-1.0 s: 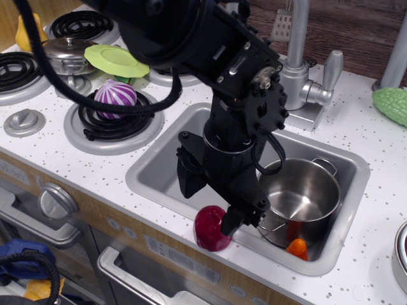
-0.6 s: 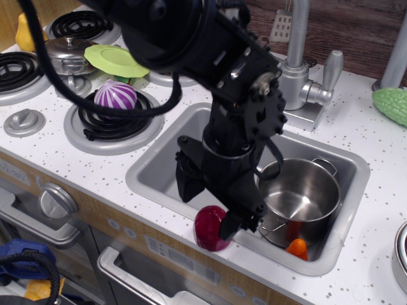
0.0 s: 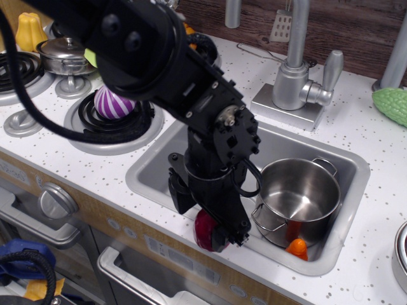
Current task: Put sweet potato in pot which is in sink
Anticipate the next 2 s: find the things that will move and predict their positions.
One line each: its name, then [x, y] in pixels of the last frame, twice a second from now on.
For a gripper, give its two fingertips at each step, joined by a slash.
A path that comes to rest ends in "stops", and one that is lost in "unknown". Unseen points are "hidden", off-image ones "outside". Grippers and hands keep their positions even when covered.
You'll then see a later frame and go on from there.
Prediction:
dark red toy sweet potato: [213, 228] [223, 211] [234, 194] [263, 181] [287, 187]
black gripper: [181, 212]/[218, 250] [195, 198]/[229, 234] [209, 184]/[240, 218] [240, 174]/[271, 205] [265, 172]/[297, 203]

